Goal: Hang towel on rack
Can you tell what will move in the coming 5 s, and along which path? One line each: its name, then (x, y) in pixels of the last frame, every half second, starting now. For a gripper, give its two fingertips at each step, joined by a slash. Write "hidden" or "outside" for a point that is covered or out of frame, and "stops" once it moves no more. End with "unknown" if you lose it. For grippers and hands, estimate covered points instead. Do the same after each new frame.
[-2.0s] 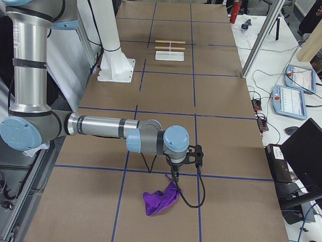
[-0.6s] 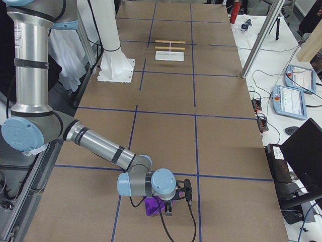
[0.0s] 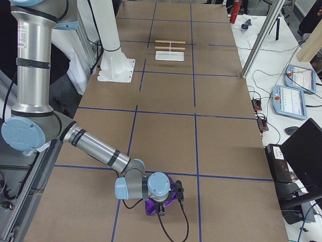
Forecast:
purple towel: (161, 200) (160, 198) (171, 181) (189, 154) (207, 127) (209, 92) (203, 72) (196, 61) (189, 51) (185, 45) (184, 44)
robot's left gripper: outside outside outside outside outside (201, 2)/(200, 5) (200, 14)/(201, 14) (200, 20)/(202, 17) (201, 26)/(204, 22) (200, 32)/(202, 27) (199, 38)/(201, 34)
robot's right gripper: (160, 191)/(162, 209) (159, 192)/(161, 206) (162, 194)/(162, 197) (179, 169)/(180, 172) (208, 128)/(209, 130) (216, 89)/(217, 91) (201, 63)/(202, 64) (193, 50)/(193, 51) (189, 45)/(189, 46) (184, 44)/(185, 45) (184, 42)/(184, 44)

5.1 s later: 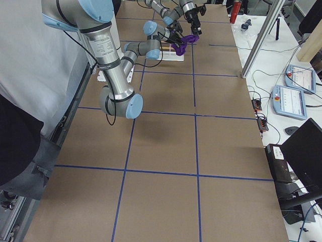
robot's left gripper: (199, 39)/(201, 35) (197, 41)/(199, 37) (193, 42)/(195, 38) (192, 41)/(193, 39) (192, 40)/(192, 39) (192, 39)/(192, 39) (192, 37)/(192, 37) (189, 32)/(189, 31) (189, 33)/(189, 33) (187, 33)/(187, 33) (184, 35)/(184, 35)
robot's right gripper: (184, 42)/(184, 43) (184, 42)/(184, 43) (184, 42)/(184, 43) (184, 42)/(184, 43) (183, 41)/(184, 43) (182, 38)/(184, 44) (179, 36)/(184, 46) (182, 38)/(186, 49) (190, 57)/(194, 68) (192, 77)/(198, 86) (195, 95)/(201, 105)

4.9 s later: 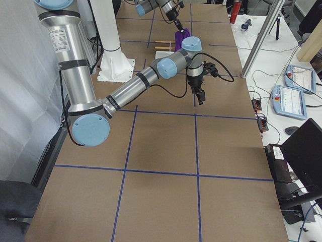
purple towel: (182, 44) (174, 44) (170, 43) (173, 43) (173, 44) (173, 45) (173, 45) stops
robot's left gripper: (185, 35)/(185, 35) (174, 34)/(174, 34) (173, 33)/(173, 33) (177, 31)/(177, 31) (177, 33)/(177, 33) (177, 35)/(177, 36) (177, 33)/(177, 38) (178, 28)/(177, 35) (184, 18)/(182, 25) (191, 6)/(187, 13) outside/(186, 2)
robot's right gripper: (194, 93)/(201, 104) (194, 96)/(201, 108) (194, 96)/(201, 108) (194, 96)/(201, 108) (195, 96)/(201, 107) (195, 96)/(201, 107) (195, 96)/(201, 108) (192, 106)/(197, 118) (189, 121)/(193, 134) (188, 135)/(190, 151) (182, 147)/(183, 165)

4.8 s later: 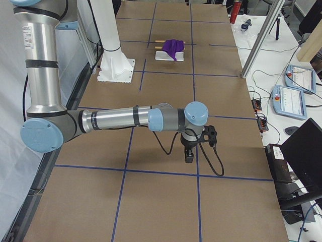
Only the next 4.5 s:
robot's left gripper: outside/(188, 5) outside/(183, 0) stops
robot's right gripper: (185, 143)/(186, 161) (181, 150)/(181, 168) (178, 153)/(178, 171) (177, 155)/(177, 173) (180, 154)/(179, 173) (181, 155)/(180, 174) (181, 156)/(180, 174) (180, 156)/(179, 175) (180, 156)/(179, 175) (183, 156)/(182, 175)

